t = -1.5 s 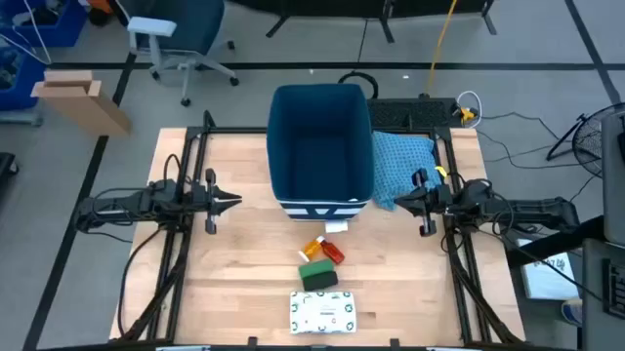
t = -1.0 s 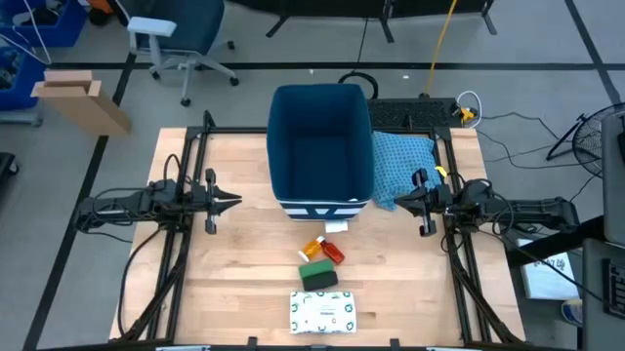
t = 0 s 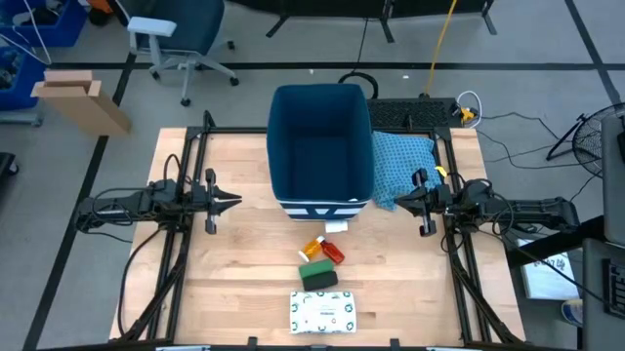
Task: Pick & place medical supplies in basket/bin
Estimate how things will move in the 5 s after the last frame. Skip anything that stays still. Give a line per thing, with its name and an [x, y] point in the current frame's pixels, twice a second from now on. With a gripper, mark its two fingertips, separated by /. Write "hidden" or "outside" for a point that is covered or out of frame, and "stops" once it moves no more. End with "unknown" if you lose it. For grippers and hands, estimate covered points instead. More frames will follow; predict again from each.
robot's left gripper: [242, 198]/[242, 201] [242, 198]/[242, 201] [242, 198]/[242, 201] [242, 198]/[242, 201] [242, 198]/[242, 201] [242, 190]/[242, 191] [262, 189]/[262, 189] [296, 225]/[296, 226] [310, 238]/[317, 250] [306, 240]/[317, 255] [299, 239]/[309, 254]

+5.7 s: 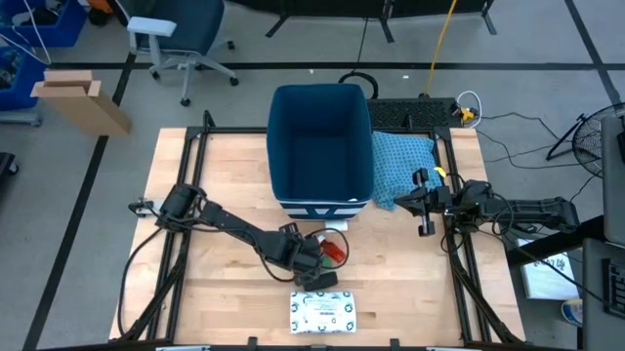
orange pill bottle with white cap: [314, 253] [314, 252] [301, 239] [277, 220] [253, 196] [279, 156] [325, 122] [337, 157] [335, 172] [323, 176] [320, 176]
robot's left gripper: [302, 245]/[305, 258] [302, 242]/[305, 256] [300, 233]/[302, 248] [273, 212]/[274, 228] [250, 193]/[252, 208] [258, 145]/[265, 160] [330, 115]/[334, 130] [337, 154]/[339, 166] [328, 170]/[330, 182] [333, 144]/[334, 168] [276, 188]/[276, 189]

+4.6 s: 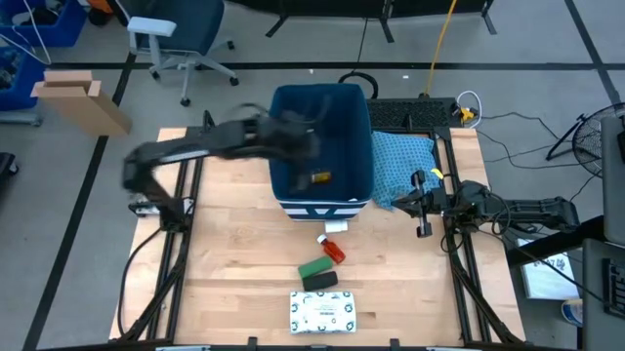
red bottle with white cap: [331, 250] [331, 250] [331, 250] [331, 250] [331, 250] [331, 250] [332, 249] [332, 249] [329, 253] [332, 249] [357, 233]
robot's left gripper: [321, 147]/[320, 170] [275, 193]/[275, 194] [262, 197]/[262, 197] [261, 194]/[261, 195] [261, 194]/[261, 195] [261, 193]/[262, 195] [261, 193]/[262, 196] [262, 196]/[262, 198] stops
robot's right gripper: [390, 205]/[390, 205] [390, 205]/[390, 205] [389, 205]/[389, 205] [374, 225]/[374, 225] [339, 252]/[341, 245] [330, 259]/[337, 246] [337, 257]/[343, 246] [338, 258]/[341, 246] [335, 261]/[337, 250] [340, 254]/[341, 244] [369, 243]/[367, 232]

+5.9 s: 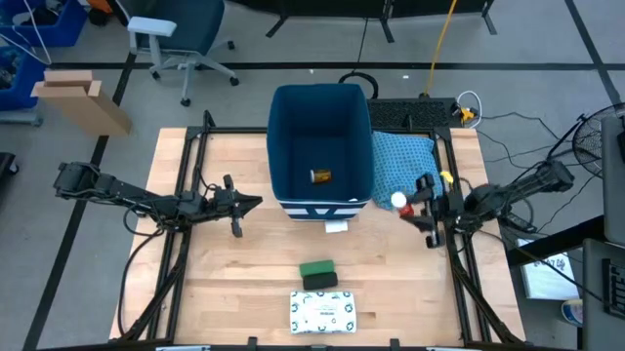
orange pill bottle with white cap: [320, 175] [320, 175] [320, 175] [320, 177] [322, 182] [325, 188] stops
red bottle with white cap: [403, 206] [350, 166] [302, 137] [304, 158] [315, 158] [321, 154] stops
robot's left gripper: [262, 198]/[263, 201] [260, 191]/[261, 193] [260, 191]/[261, 193] [261, 192]/[261, 194] [261, 193]/[261, 195] [261, 194]/[262, 196] [261, 193]/[262, 195] [261, 193]/[262, 195] [261, 194]/[262, 196] [276, 214]/[276, 216] [297, 259]/[297, 262]
robot's right gripper: [402, 212]/[400, 200] [345, 140]/[349, 129] [309, 146]/[311, 136] [306, 170]/[307, 159] [310, 154]/[313, 137] [367, 148]/[368, 136] [397, 197]/[397, 197] [398, 205]/[398, 205] [392, 209]/[392, 209] stops

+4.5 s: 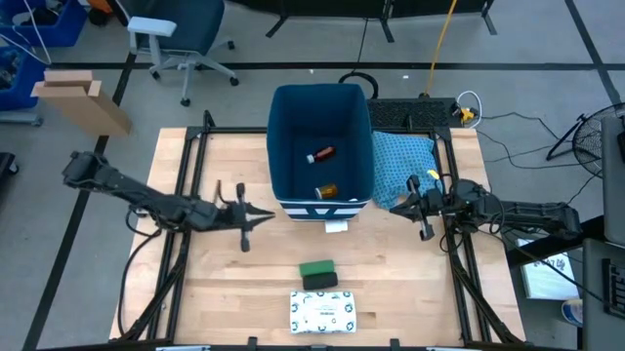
green bandage roll: [316, 268] [316, 268] [316, 268] [316, 268] [315, 266] [314, 263] [308, 257] [279, 240] [252, 222] [257, 185] [294, 161]
robot's left gripper: [276, 214]/[276, 216] [297, 259]/[297, 262] [312, 267]/[311, 273] [311, 256]/[309, 275] [312, 257]/[310, 275] [311, 260]/[309, 274] [307, 253]/[306, 258] [274, 239]/[274, 244] [254, 224]/[254, 228] [253, 196]/[253, 201] [304, 140]/[306, 144]

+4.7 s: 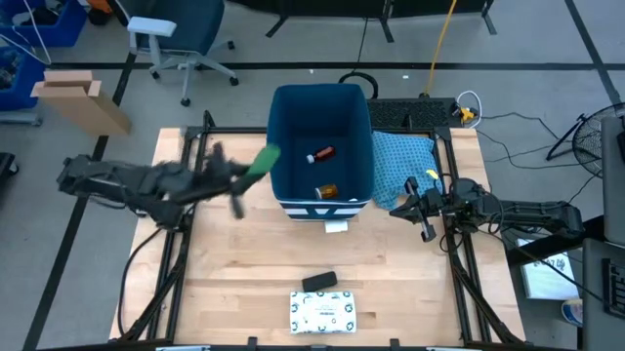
green bandage roll: [262, 163] [316, 160] [338, 169] [337, 176] stops
robot's left gripper: [266, 165]/[267, 169] [323, 143]/[324, 147] [331, 174]/[331, 178] [331, 170]/[332, 180] [316, 137]/[320, 162] [261, 183]/[261, 186] [263, 207]/[263, 207] stops
robot's right gripper: [391, 212]/[391, 212] [391, 212]/[391, 212] [391, 212]/[391, 212] [391, 213]/[391, 213] [391, 213]/[391, 213] [391, 213]/[391, 213] [390, 213]/[390, 213] [393, 208]/[393, 208] [359, 252]/[359, 252] [338, 283]/[336, 265] [318, 290]/[317, 269]

